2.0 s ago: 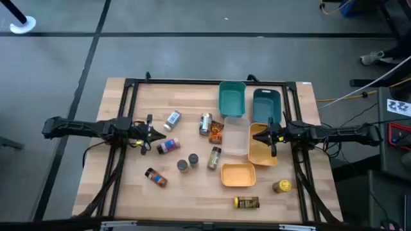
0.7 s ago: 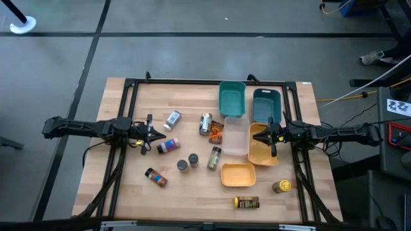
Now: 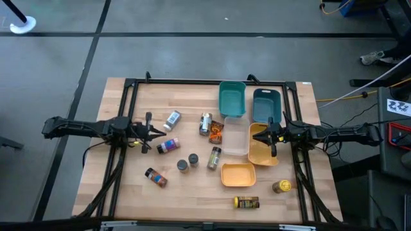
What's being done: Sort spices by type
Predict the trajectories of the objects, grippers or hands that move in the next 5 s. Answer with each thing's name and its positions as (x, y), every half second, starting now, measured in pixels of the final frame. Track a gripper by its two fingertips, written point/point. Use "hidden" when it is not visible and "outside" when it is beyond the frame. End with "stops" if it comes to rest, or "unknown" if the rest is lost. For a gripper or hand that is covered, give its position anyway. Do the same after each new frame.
robot's left gripper: (167, 134)/(167, 134) (164, 129)/(164, 129) (164, 126)/(164, 126) (164, 116)/(164, 122) (165, 112)/(166, 119) (168, 120)/(171, 128) (162, 136)/(165, 143) (162, 140)/(165, 148) (163, 144)/(165, 151) (167, 144)/(169, 151) (168, 144)/(170, 151)

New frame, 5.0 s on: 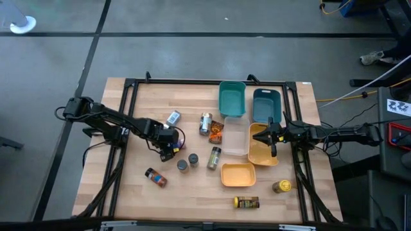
purple-labeled spice bottle with black cap: (172, 145) (173, 145) (175, 146) (173, 145) (172, 144) (178, 136) (184, 127) (192, 123) (201, 118) (206, 116) (206, 117)
robot's left gripper: (168, 144)/(170, 151) (168, 143)/(171, 150) (169, 143)/(171, 150) (168, 142)/(172, 151) (168, 143)/(171, 150) (171, 141)/(174, 148) (181, 132)/(185, 137) (197, 122)/(201, 124) (202, 124)/(206, 123) (206, 129)/(209, 127) (206, 129)/(209, 128)
robot's right gripper: (253, 138)/(253, 137) (253, 138)/(253, 137) (253, 138)/(253, 137) (253, 138)/(253, 137) (253, 138)/(253, 137) (253, 136)/(253, 132) (253, 129)/(255, 117) (246, 123)/(249, 112) (226, 119)/(228, 109) (211, 120)/(210, 112) (206, 119)/(205, 111)

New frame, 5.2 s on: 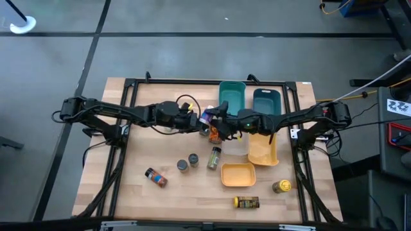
purple-labeled spice bottle with black cap: (206, 117) (207, 116) (211, 108) (217, 97) (224, 86) (221, 87) (226, 86) (229, 86) (228, 87) stops
robot's right gripper: (206, 119)/(205, 110) (207, 118)/(206, 111) (210, 115)/(210, 108) (219, 96)/(221, 89) (224, 88)/(227, 82) (218, 90)/(221, 86) (224, 88)/(227, 83) (226, 86)/(230, 82) (225, 88)/(229, 84) stops

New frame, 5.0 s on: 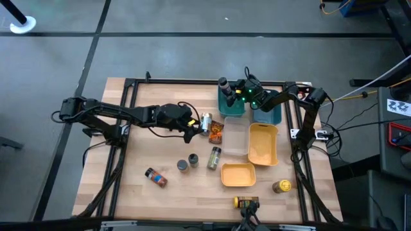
robot's left gripper: (201, 123)/(204, 131) (201, 123)/(204, 131) (201, 123)/(204, 131) (201, 123)/(204, 131) (201, 123)/(204, 131) (201, 123)/(204, 131) (201, 123)/(204, 131) (201, 121)/(204, 128) (208, 93)/(213, 98) (208, 75)/(215, 77) (205, 76)/(212, 78)

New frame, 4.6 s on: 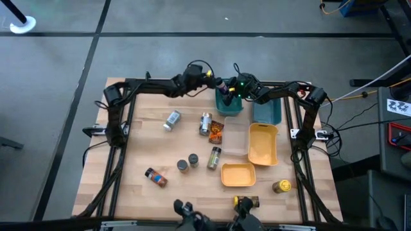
robot's left gripper: (207, 74)/(214, 76) (206, 77)/(213, 79) (205, 79)/(213, 80) (205, 80)/(212, 81) (207, 80)/(214, 82) (209, 82)/(216, 85) (207, 79)/(214, 82) (200, 89)/(207, 93) (176, 106)/(183, 112) (171, 113)/(178, 119) (168, 120)/(175, 126)
robot's right gripper: (221, 90)/(224, 86) (219, 90)/(223, 85) (219, 90)/(223, 85) (219, 89)/(222, 84) (219, 89)/(222, 84) (218, 91)/(223, 84) (221, 92)/(226, 85) (227, 93)/(231, 86) (233, 95)/(238, 88) (237, 99)/(242, 92) (237, 100)/(241, 93)

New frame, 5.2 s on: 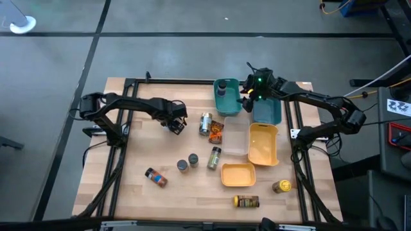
white-labeled spice bottle with white cap: (172, 120) hidden hidden (200, 114) (204, 115) (207, 115) (208, 115) (209, 115) (209, 117) stops
robot's left gripper: (167, 121)/(173, 127) (168, 124)/(175, 129) (179, 120)/(184, 125) (199, 116)/(202, 121) (202, 121)/(206, 125) (206, 122)/(210, 124) (206, 122)/(211, 124) (206, 122)/(211, 125) (207, 127)/(211, 130) stops
robot's right gripper: (237, 100)/(240, 93) (233, 106)/(235, 98) (224, 118)/(224, 107) (218, 116)/(219, 105) (218, 126)/(215, 116) (218, 124)/(215, 114) (216, 122)/(213, 114) (214, 121)/(211, 113) (214, 122)/(211, 114) stops

